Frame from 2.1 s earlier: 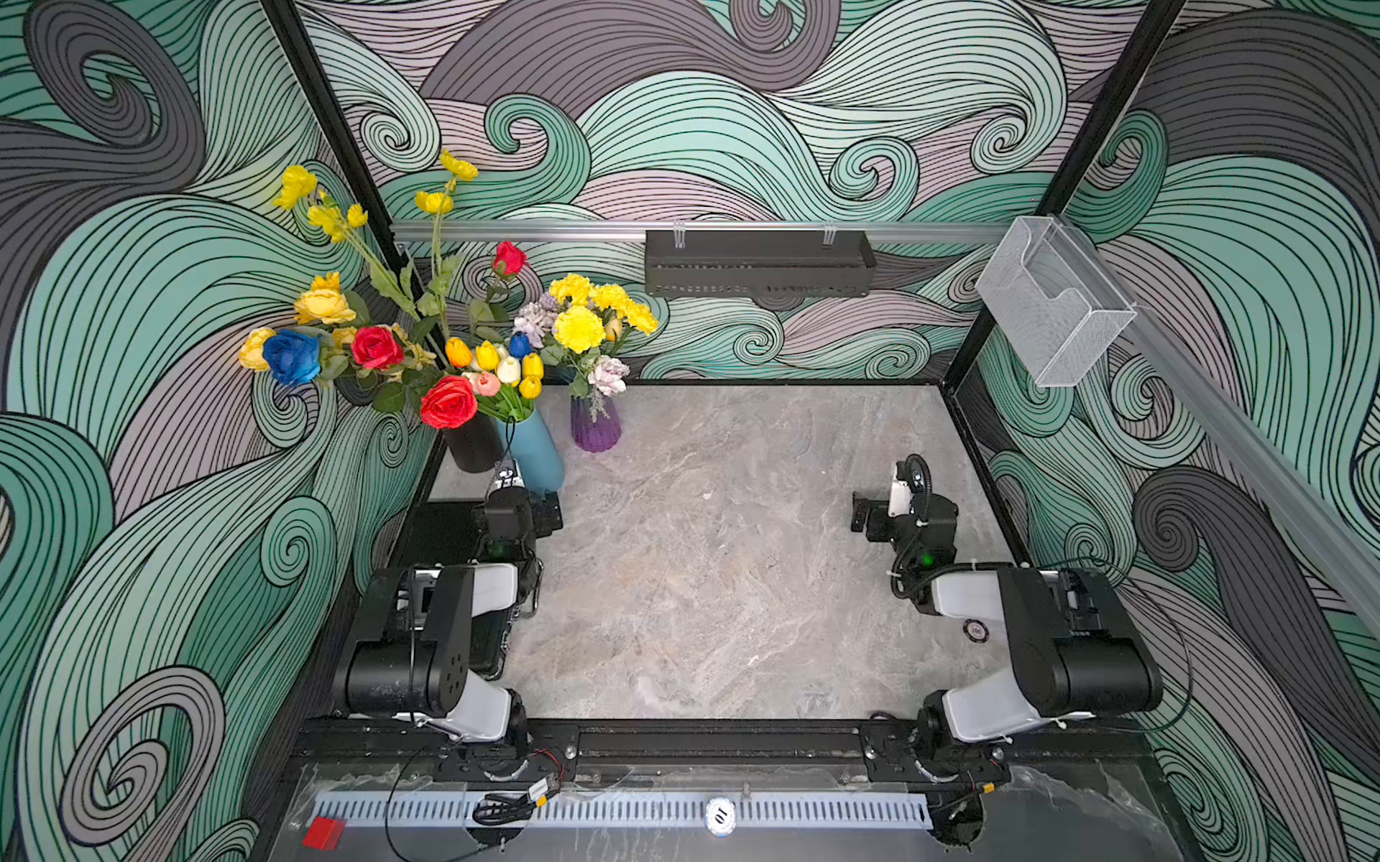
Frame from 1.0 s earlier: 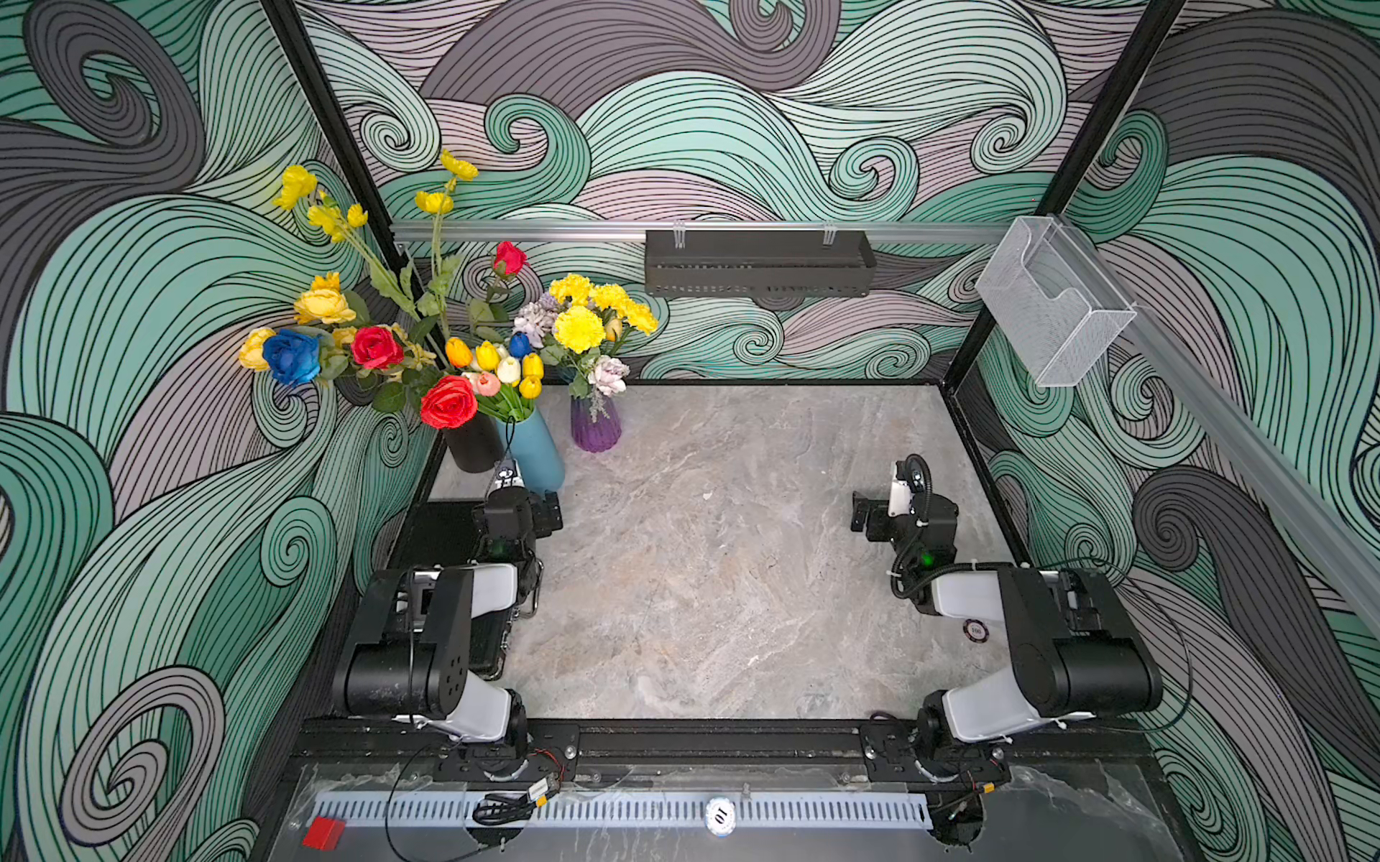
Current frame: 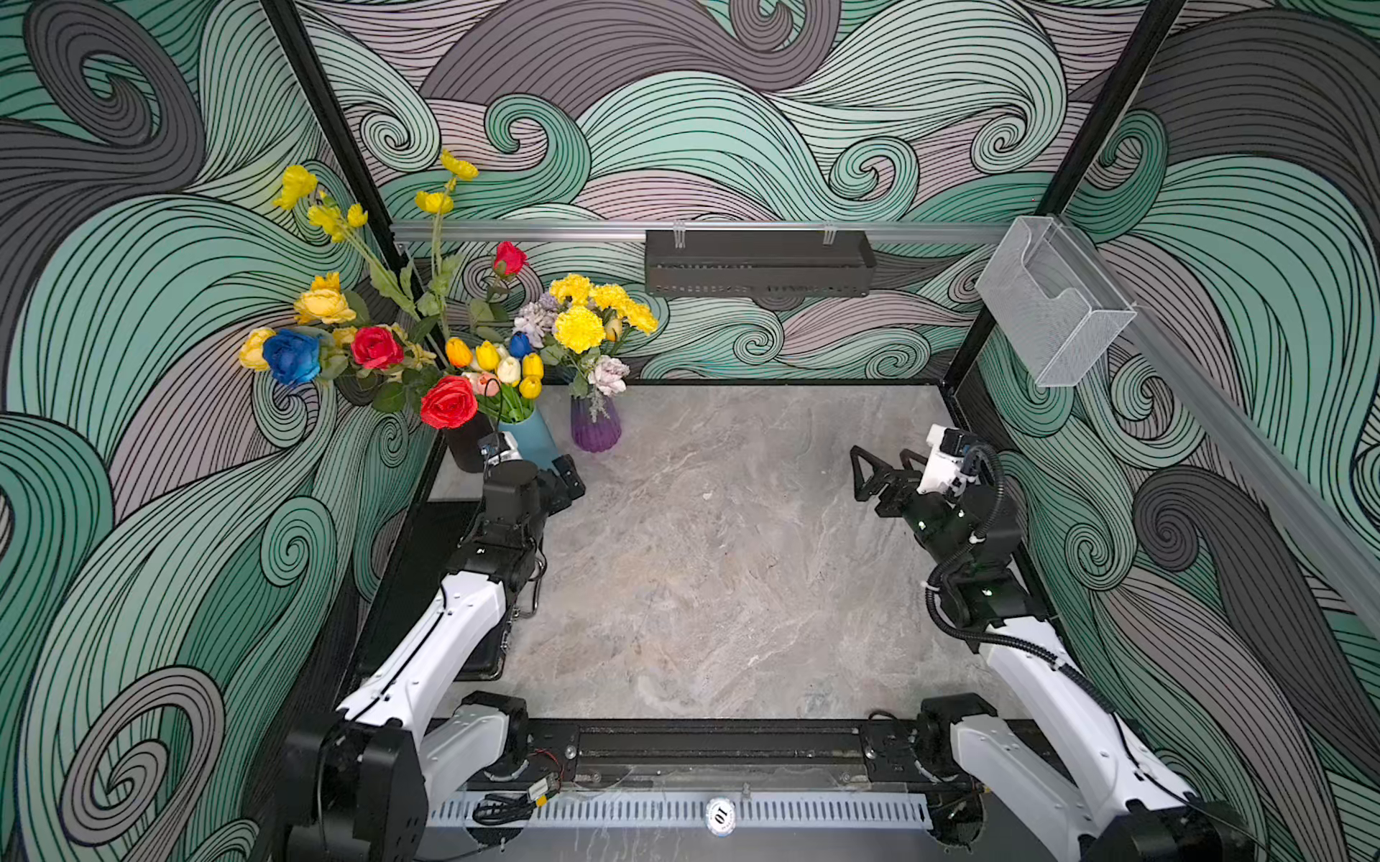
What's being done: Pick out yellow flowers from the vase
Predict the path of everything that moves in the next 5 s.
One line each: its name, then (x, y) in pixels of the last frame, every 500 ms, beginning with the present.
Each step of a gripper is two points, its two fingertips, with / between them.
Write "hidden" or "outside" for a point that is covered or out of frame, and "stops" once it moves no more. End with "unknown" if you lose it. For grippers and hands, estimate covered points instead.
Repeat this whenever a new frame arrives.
purple glass vase: (595, 420) (595, 420) hidden hidden hidden hidden hidden (595, 412) (606, 419) (617, 427) (664, 448)
yellow carnation: (582, 360) (583, 358) (584, 349) (582, 346) (579, 342) (578, 335) (578, 326) (578, 317) (589, 331) (599, 345) (658, 366)
yellow carnation: (627, 345) (628, 345) (632, 345) (631, 344) (629, 342) (628, 338) (629, 334) (630, 330) (640, 347) (651, 364) (705, 397)
robot's left gripper: (523, 483)/(571, 460) (585, 458)/(632, 450) (585, 430)/(632, 425) (576, 415)/(622, 411) (574, 402)/(615, 399) (567, 395)/(609, 392) (556, 377)/(601, 373) (570, 373)/(603, 373) (574, 379)/(605, 380) (601, 394)/(632, 400) (656, 412)/(684, 424)
robot's right gripper: (854, 449)/(899, 453) (842, 462)/(886, 464) (842, 464)/(886, 465) (839, 467)/(883, 468) (838, 467)/(881, 467) (835, 468)/(878, 467) (832, 469)/(875, 468) stops

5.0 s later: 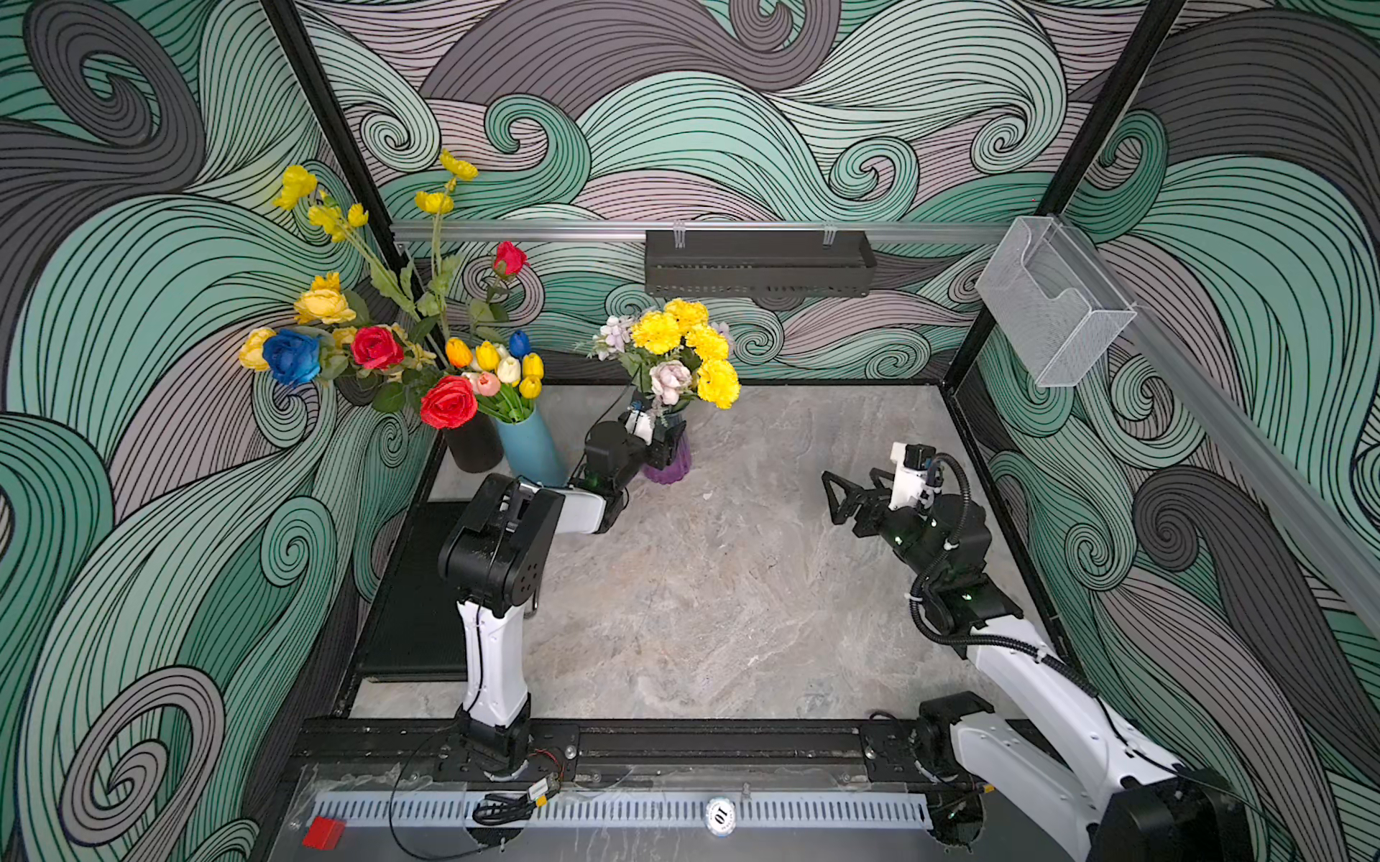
purple glass vase: (664, 448) (716, 459) stops
yellow carnation: (658, 366) (720, 377) (718, 381) (703, 387) (684, 390) (684, 390) (685, 389) (686, 388) (686, 384) (687, 377) (685, 372)
yellow carnation: (705, 397) (757, 418) (749, 426) stops
robot's left gripper: (656, 412)/(684, 424) (711, 419)/(736, 437) (703, 423)/(739, 449) (686, 431)/(725, 453) (664, 437)/(706, 453) (619, 438)/(655, 441) (626, 394)/(650, 391) (656, 401)/(674, 395) (671, 383)/(684, 379) (673, 362)/(686, 357) (682, 365)/(693, 361)
robot's right gripper: (825, 475)/(869, 472) (823, 476)/(867, 473) (815, 477)/(858, 473) (815, 475)/(857, 469) (761, 487)/(794, 472) stops

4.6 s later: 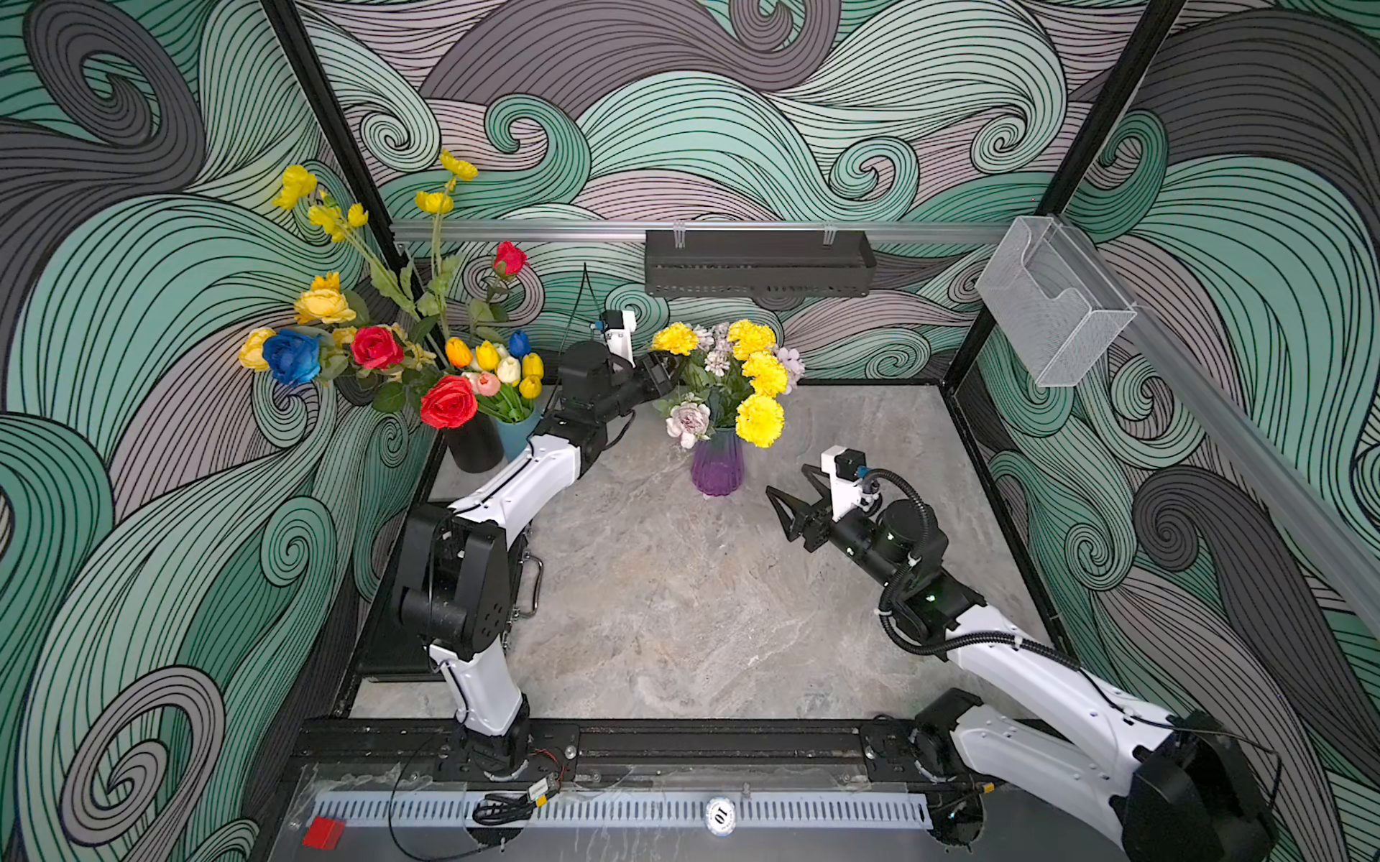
yellow carnation: (688, 375) (684, 371) (680, 367) (678, 355) (677, 340) (675, 321) stops
robot's left gripper: (676, 361)/(688, 356) (683, 364)/(691, 361) (679, 352)/(685, 350) (673, 343)/(679, 342) (672, 318)/(678, 316) (673, 299)/(679, 298) stops
robot's right gripper: (768, 489)/(800, 469) (766, 486)/(799, 465) (768, 474)/(801, 452) (766, 465)/(800, 442) (749, 423)/(783, 398) (708, 402)/(733, 382) (696, 387)/(714, 372) (693, 382)/(705, 372) (692, 373)/(703, 363) stops

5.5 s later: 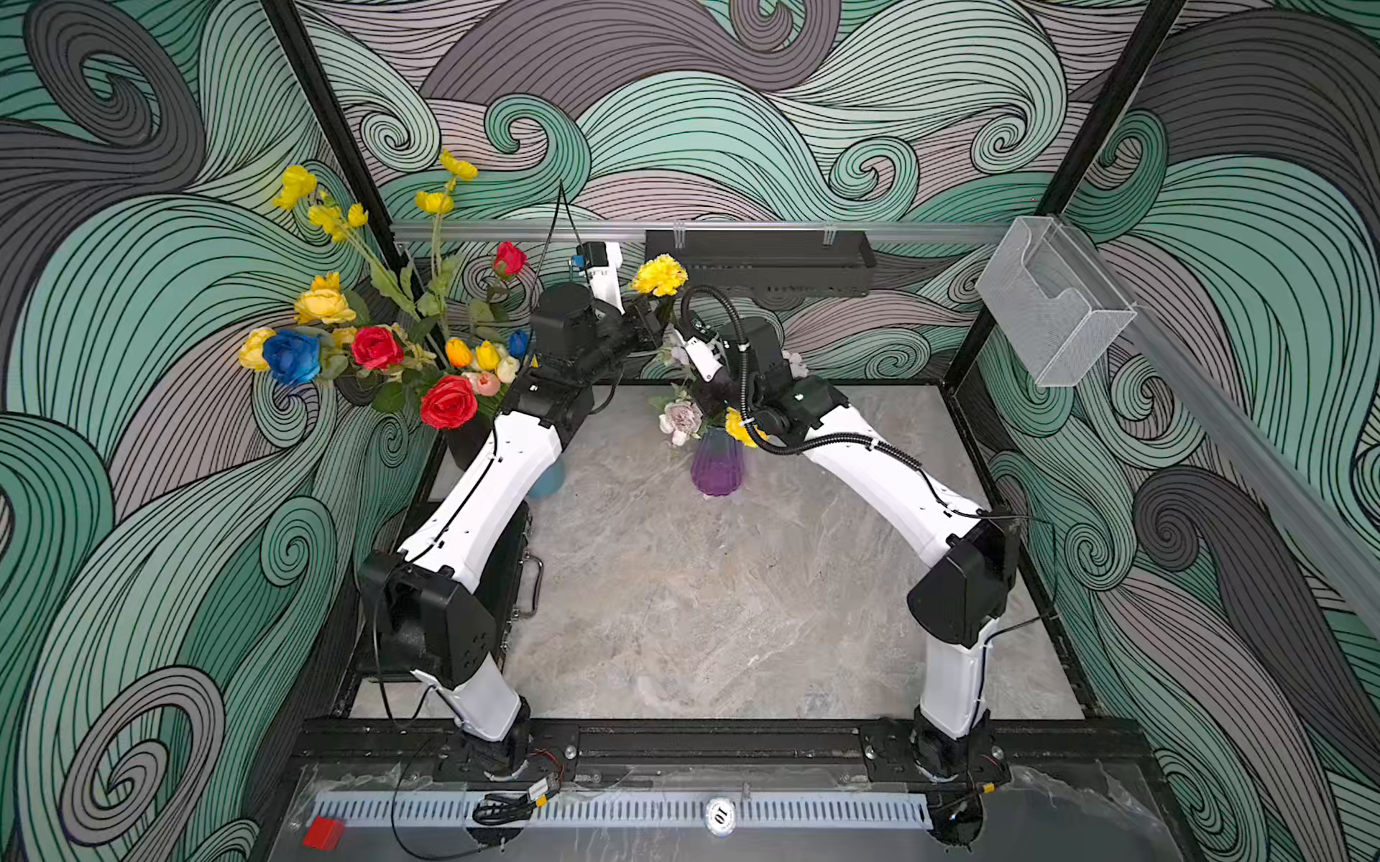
yellow carnation: (675, 317) (676, 316) (687, 287) (740, 233) (799, 271) (843, 375) (888, 478) (915, 540) (924, 558) (932, 562) (936, 558)
robot's left gripper: (667, 296)/(672, 295) (666, 297)/(672, 295) (618, 328)/(657, 324) (586, 406)/(631, 398) (569, 455)/(617, 443) (584, 476)/(634, 470) (580, 482)/(632, 479) (580, 482)/(632, 479) (579, 481)/(631, 479) (575, 479)/(628, 476) (609, 462)/(651, 465)
robot's right gripper: (696, 369)/(698, 368) (699, 367)/(700, 365) (697, 350)/(699, 349) (711, 291)/(713, 289) (846, 321)/(848, 321) (894, 441)/(896, 441) (902, 507)/(904, 508) (917, 550)/(919, 551) (925, 561)/(927, 563) (924, 564)/(939, 573) (908, 501)/(936, 517)

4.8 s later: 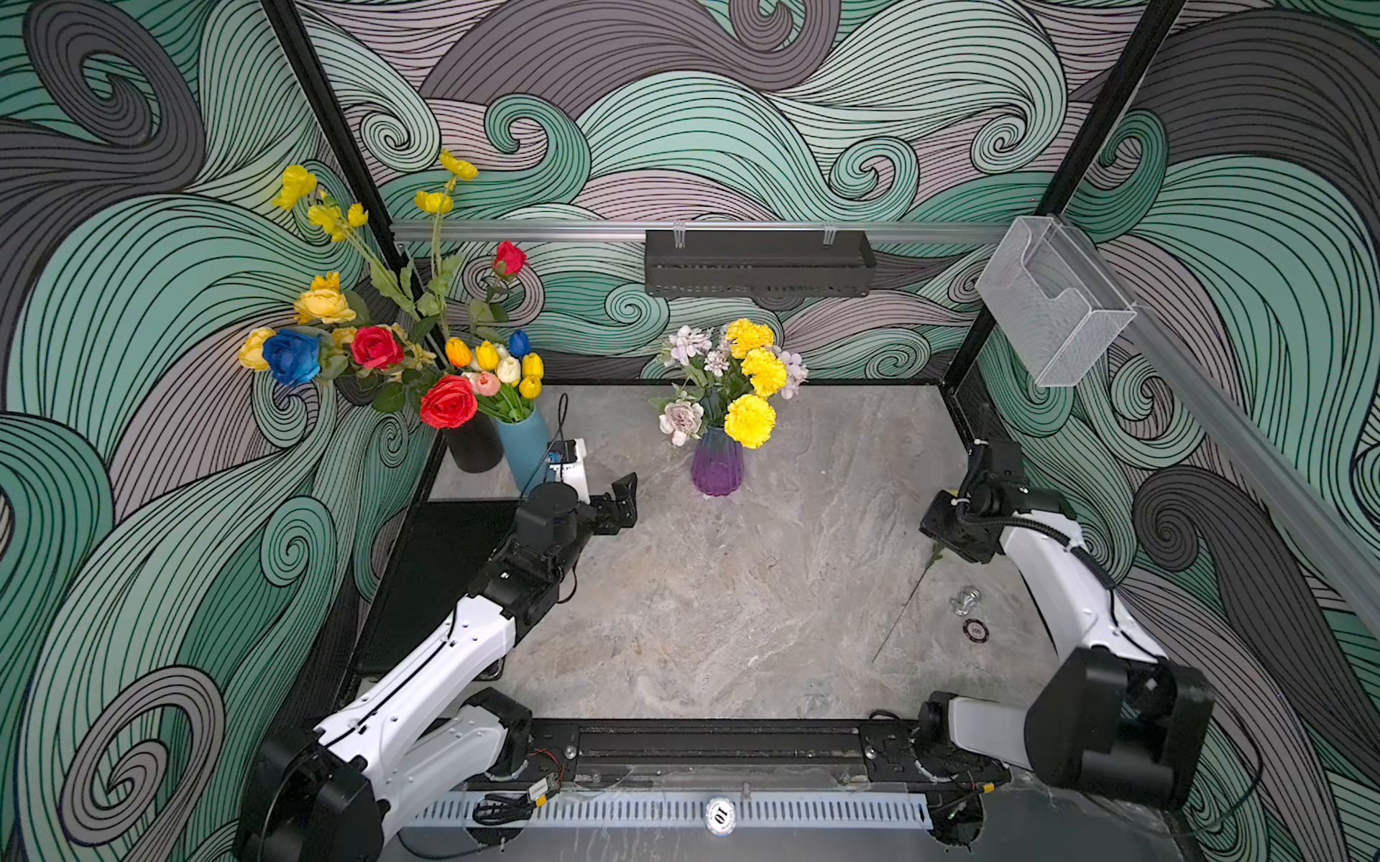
yellow carnation: (744, 429) (744, 429) (744, 429) (744, 429) (744, 429) (744, 426) (740, 414) (736, 400) (733, 388) stops
robot's left gripper: (585, 479)/(634, 477) (654, 466)/(687, 480) (701, 448)/(736, 474) (711, 429)/(740, 450) (731, 404)/(752, 421) (736, 401)/(752, 413) (739, 385)/(751, 394) (735, 383)/(747, 390) (734, 362)/(746, 369) stops
robot's right gripper: (925, 526)/(949, 541) (888, 476)/(917, 488) (887, 469)/(918, 477) (884, 475)/(915, 481) (881, 473)/(913, 478) (877, 473)/(908, 478) (840, 478)/(868, 476) (789, 485)/(815, 470) (734, 461)/(756, 443) (718, 429)/(734, 415) (710, 412)/(722, 402)

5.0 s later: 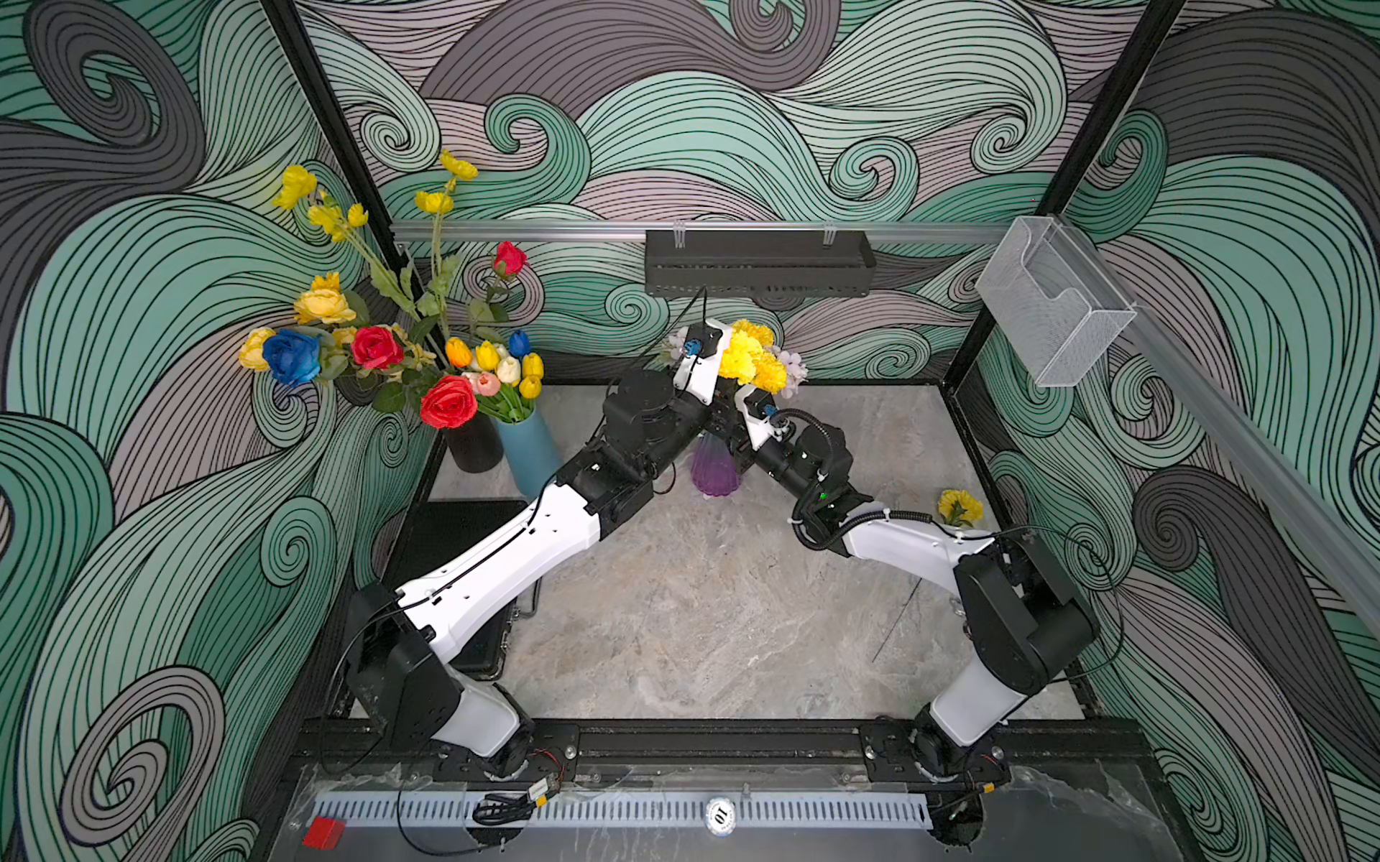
yellow carnation: (733, 381) (733, 381) (735, 381) (746, 379) (763, 362) (826, 338) (894, 355) (969, 393) (961, 464) (953, 534) (947, 590)
robot's left gripper: (732, 358)/(745, 364) (732, 357)/(745, 363) (732, 357)/(746, 365) (697, 355)/(734, 375) (652, 378)/(703, 400) (626, 413)/(679, 427) (622, 461)/(671, 472) (627, 488)/(674, 502) (627, 498)/(673, 515) stops
robot's right gripper: (710, 412)/(722, 402) (709, 408)/(714, 403) (710, 402)/(711, 401) (712, 398)/(713, 397) (721, 385)/(723, 384) (754, 375)/(756, 374) (823, 413)/(825, 412) (896, 475)/(898, 476) (898, 556)/(900, 557) (916, 590)/(918, 592) (923, 606)/(925, 608)

